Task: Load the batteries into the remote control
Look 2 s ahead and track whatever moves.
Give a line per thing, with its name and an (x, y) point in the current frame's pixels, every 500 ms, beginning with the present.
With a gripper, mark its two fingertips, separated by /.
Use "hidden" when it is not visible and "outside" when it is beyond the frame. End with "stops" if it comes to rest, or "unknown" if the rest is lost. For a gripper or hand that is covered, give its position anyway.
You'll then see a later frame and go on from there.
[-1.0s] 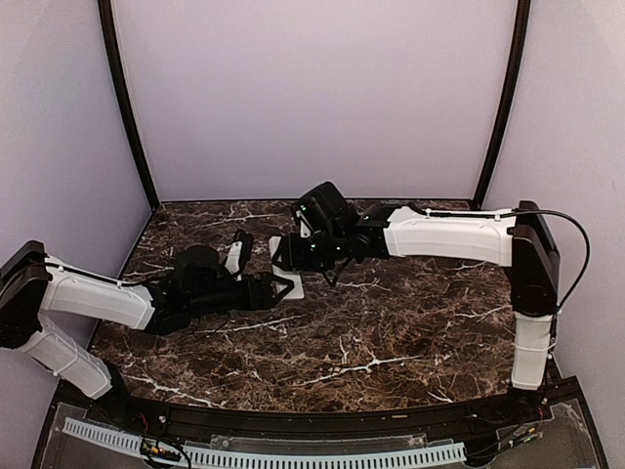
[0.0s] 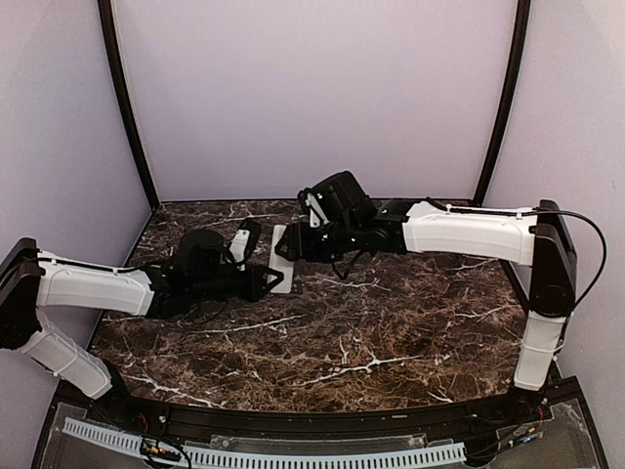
white remote control: (282, 259) (275, 272) hidden hidden (283, 301)
robot's left gripper: (276, 274)/(280, 275) (263, 298)/(267, 302) (266, 303)/(268, 309) (278, 302)/(289, 326) (258, 276)/(282, 293)
robot's right gripper: (278, 248)/(301, 251) (325, 237)/(348, 239) (328, 249)/(351, 250) (328, 250)/(352, 251) (343, 246)/(373, 249)

